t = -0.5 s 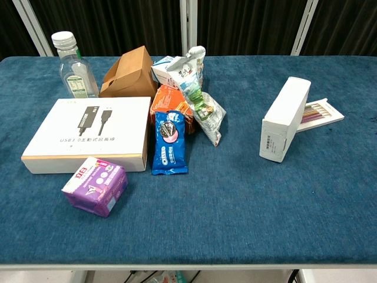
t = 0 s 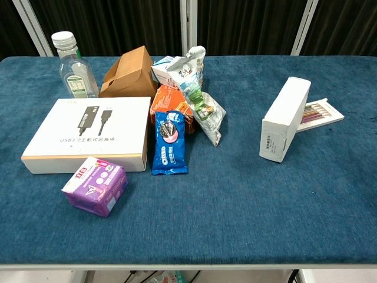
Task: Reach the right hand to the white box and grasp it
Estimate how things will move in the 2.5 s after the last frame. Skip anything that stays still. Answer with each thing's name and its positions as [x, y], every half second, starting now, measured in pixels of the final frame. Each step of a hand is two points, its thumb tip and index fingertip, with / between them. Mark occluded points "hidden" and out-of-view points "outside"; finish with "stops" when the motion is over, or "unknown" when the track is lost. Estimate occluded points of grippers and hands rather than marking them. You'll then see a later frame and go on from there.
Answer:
white cardboard box with barcode label: [285, 119] [285, 119] [285, 119] [287, 120] [297, 103] [295, 22]
silver and black robot hand: outside [352, 126]/[301, 57] [305, 130]/[246, 81] [295, 137]/[261, 110] [273, 104]/[270, 86] [273, 8]/[278, 5]

